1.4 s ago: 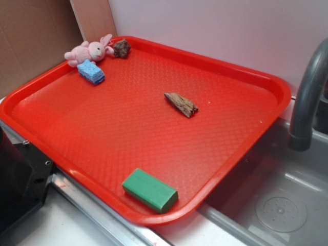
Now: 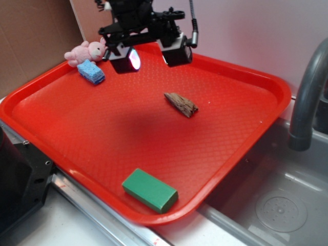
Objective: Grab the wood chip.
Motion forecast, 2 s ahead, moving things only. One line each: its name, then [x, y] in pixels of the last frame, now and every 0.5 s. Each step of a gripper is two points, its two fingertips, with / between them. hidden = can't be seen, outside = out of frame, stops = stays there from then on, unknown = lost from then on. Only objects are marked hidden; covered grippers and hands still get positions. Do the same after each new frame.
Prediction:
brown wood chip: [182, 105] [182, 105] [182, 105] [192, 104] [176, 98]
robot's right gripper: [141, 75]/[180, 67] [144, 76]/[182, 69] [165, 103]/[204, 93] [186, 110]/[216, 104] [174, 98]/[194, 97]

